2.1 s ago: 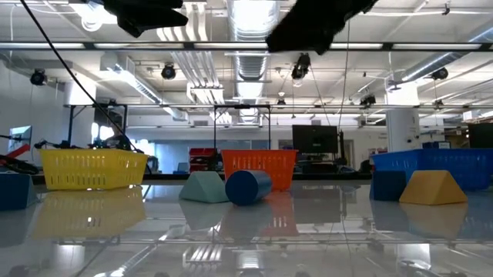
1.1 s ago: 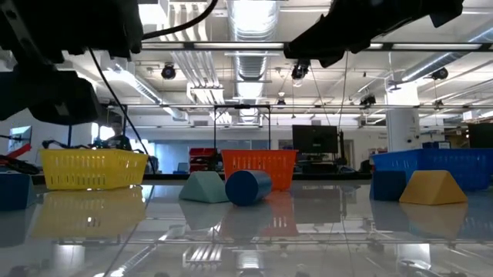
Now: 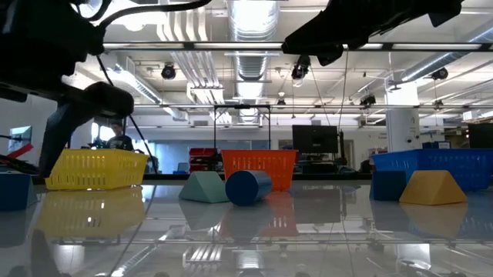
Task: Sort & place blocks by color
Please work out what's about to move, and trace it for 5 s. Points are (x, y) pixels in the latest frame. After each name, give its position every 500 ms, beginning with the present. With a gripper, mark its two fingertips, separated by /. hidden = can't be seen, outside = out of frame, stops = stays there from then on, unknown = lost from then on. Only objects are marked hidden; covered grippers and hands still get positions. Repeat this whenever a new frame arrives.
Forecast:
blue triangular block: (11, 192) (11, 192) (26, 183) (151, 127) (250, 93) (254, 130) hidden hidden hidden hidden hidden
robot's left gripper: (41, 176)/outside (52, 199)/outside (54, 189)/(17, 190) (220, 68)/(217, 70) (252, 81)/(258, 80) (253, 126)/(262, 126) (254, 127)/(264, 127) (256, 104)/(268, 102) (235, 29)/(241, 26) (209, 30)/(212, 28) (206, 31)/(209, 29)
robot's right gripper: (287, 45)/(284, 49) (287, 45)/(284, 49) (289, 52)/(287, 55) (293, 57)/(291, 60) (336, 30)/(331, 34) (346, 23)/(341, 27) (345, 25)/(341, 29) (343, 28)/(339, 31) (335, 31)/(333, 35) (355, 61)/(353, 65) (396, 87)/(389, 92)

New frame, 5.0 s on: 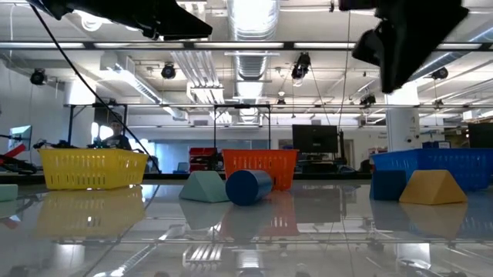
orange triangular block: (433, 188) (433, 188) (434, 188) (437, 189) (438, 171) (438, 149) hidden hidden hidden hidden hidden
blue cube: (388, 185) (388, 185) (388, 185) (388, 185) (388, 185) (388, 185) (388, 185) (388, 185) (388, 185) (388, 185) (371, 172)
robot's right gripper: (396, 87)/(389, 92) (474, 173)/(431, 168) (462, 195)/(422, 187) (448, 195)/(425, 190) (459, 123)/(443, 126) (437, 123)/(430, 123) (440, 152)/(430, 150) (409, 130)/(404, 129) (345, 86)/(341, 96) (388, 168)/(377, 168) (388, 195)/(379, 190)

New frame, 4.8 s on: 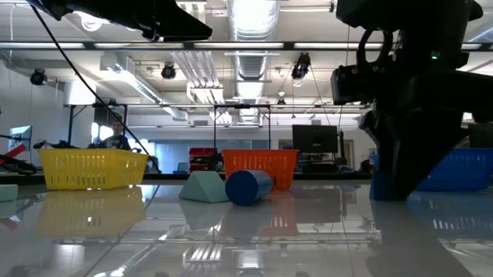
blue cube: (388, 185) (344, 153) (301, 120) (260, 131) (243, 141) hidden hidden hidden hidden hidden hidden
robot's left gripper: (206, 33)/(209, 30) (206, 33)/(209, 30) (206, 33)/(209, 30) (206, 33)/(209, 30) (206, 34)/(209, 31) (206, 34)/(209, 31) (206, 34)/(209, 31) (209, 43)/(212, 41) (215, 48)/(221, 44) (213, 59)/(221, 48) (163, 108)/(178, 94)
robot's right gripper: (394, 197)/(383, 192) (381, 189)/(379, 188) (319, 120)/(319, 120) (248, 121)/(248, 121) (248, 134)/(248, 134) (245, 132)/(248, 132) (253, 94)/(255, 97) (269, 58)/(269, 61) (283, 66)/(281, 67) (295, 66)/(293, 67) (314, 54)/(312, 55)

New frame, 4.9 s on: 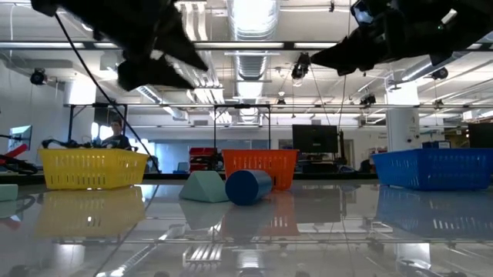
flat mint green block: (5, 192) (5, 192) (5, 192) (6, 193) (18, 176) (61, 114) (96, 135) hidden hidden hidden hidden
robot's left gripper: (192, 87)/(203, 71) (21, 127)/(39, 128) outside outside outside (83, 117)/(93, 114) (102, 141)/(109, 141) (100, 143)/(111, 145) (170, 114)/(178, 110) (224, 52)/(228, 47) (214, 54)/(217, 50)
robot's right gripper: (313, 57)/(311, 58) (313, 53)/(311, 54) (314, 56)/(312, 57) (314, 56)/(312, 57) (314, 56)/(312, 57) (314, 56)/(312, 57) (314, 56)/(312, 57) (314, 56)/(312, 57) (329, 35)/(326, 39) (464, 57)/(464, 63) outside

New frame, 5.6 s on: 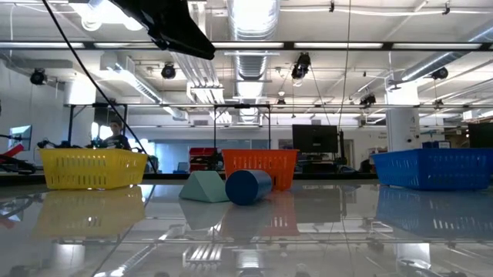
orange cube: hidden hidden hidden hidden hidden (487, 147) (470, 142) (467, 140) (387, 124) (400, 136) hidden
robot's right gripper: outside outside outside outside outside outside (464, 137)/(471, 142) (460, 135)/(467, 140) (382, 119)/(388, 123) (395, 135)/(402, 133) (394, 137)/(405, 134)

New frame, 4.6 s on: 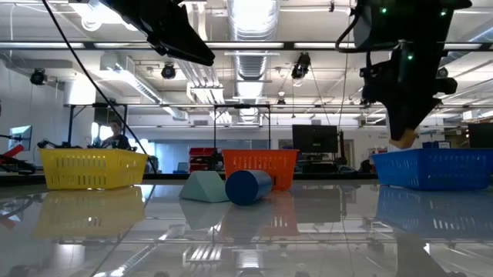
robot's left gripper: (210, 61)/(212, 57) (210, 61)/(212, 57) (210, 61)/(212, 56) (209, 84)/(205, 76) (196, 137)/(186, 129) (209, 129)/(196, 123) (219, 160)/(207, 157) (220, 161)/(205, 161) (219, 167)/(204, 168) (224, 185)/(210, 189) (224, 187)/(215, 189)
robot's right gripper: (396, 137)/(403, 134) (394, 137)/(405, 133) (347, 117)/(355, 118) (307, 73)/(310, 77) (318, 12)/(311, 19) (325, 29)/(319, 34) (325, 31)/(320, 36) (324, 28)/(319, 34) stops

